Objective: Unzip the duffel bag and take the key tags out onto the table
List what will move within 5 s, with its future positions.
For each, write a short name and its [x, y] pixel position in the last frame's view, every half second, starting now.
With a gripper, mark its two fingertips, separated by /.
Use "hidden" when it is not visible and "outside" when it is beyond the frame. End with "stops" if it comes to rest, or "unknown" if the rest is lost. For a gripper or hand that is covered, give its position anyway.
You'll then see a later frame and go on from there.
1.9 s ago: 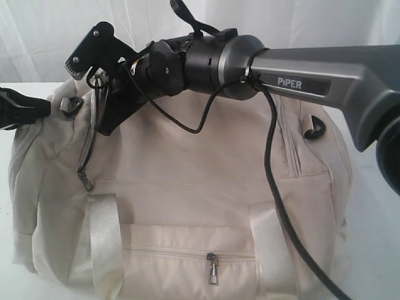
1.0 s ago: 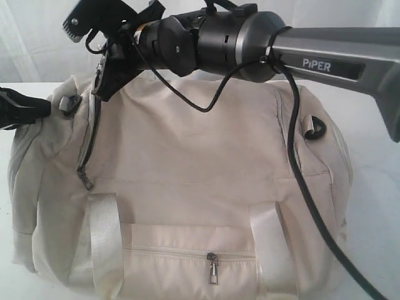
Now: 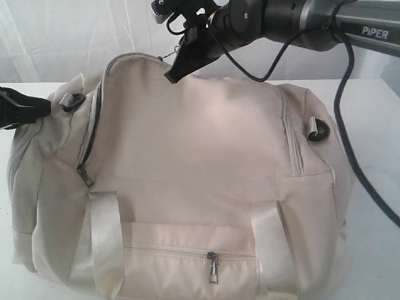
robot's right gripper: [185, 53]/[185, 53] [234, 48]/[235, 48] [289, 50]/[289, 49] [295, 55]/[296, 54] [317, 65]/[317, 64] [318, 83]/[319, 82] [306, 97]/[307, 97] [310, 149]/[311, 148] [324, 208]/[325, 207] [324, 227]/[325, 226] [319, 220]/[320, 219]

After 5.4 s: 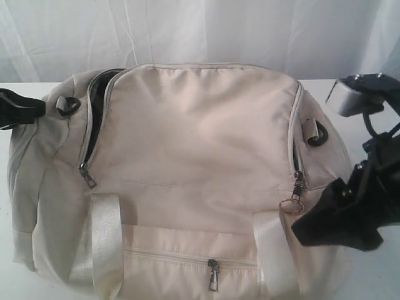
robot's left gripper: [41, 108]/[46, 108] [42, 109]/[46, 108] [43, 109]/[48, 109] [43, 109]/[48, 109] [43, 107]/[48, 107] [44, 102]/[49, 102] [38, 97]/[53, 98] [33, 81]/[57, 83] outside/[13, 17] outside outside
robot's right gripper: [300, 239]/[337, 210] [282, 65]/[333, 67] [273, 82]/[299, 94] [273, 75]/[275, 76] [247, 184]/[249, 183] outside outside [247, 176]/[290, 161] [207, 154]/[246, 136] [171, 170]/[203, 142] [172, 167]/[197, 145]

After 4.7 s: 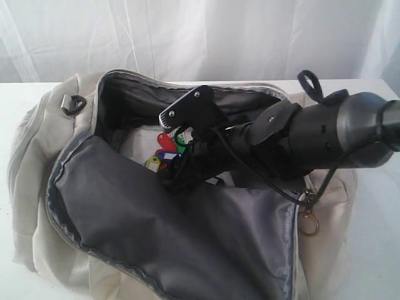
beige duffel bag: [180, 189] [180, 189] [180, 189] [180, 189] [178, 190] [159, 191] [115, 192] [110, 193] stops
bunch of colourful key tags: [184, 164] [180, 157] [259, 9] [395, 76] [380, 171] [331, 196] [263, 187] [248, 176] [329, 183] [321, 202] [313, 223]
robot's right gripper: [171, 171]/[200, 143] [183, 155]/[187, 152] outside outside [392, 129]/[398, 127] [290, 176]/[293, 175] [207, 172]/[208, 172] [220, 128]/[220, 128] [320, 120]/[321, 120] [326, 157]/[326, 157] [307, 177]/[307, 177]

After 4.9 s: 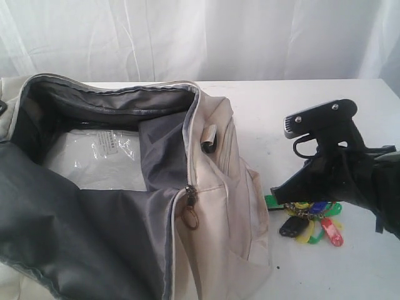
bunch of colourful key tags: [309, 219] [329, 239] stops
robot's right gripper: [308, 169]/[309, 169] [293, 194]/[318, 183] [312, 165]/[353, 150] outside outside stops

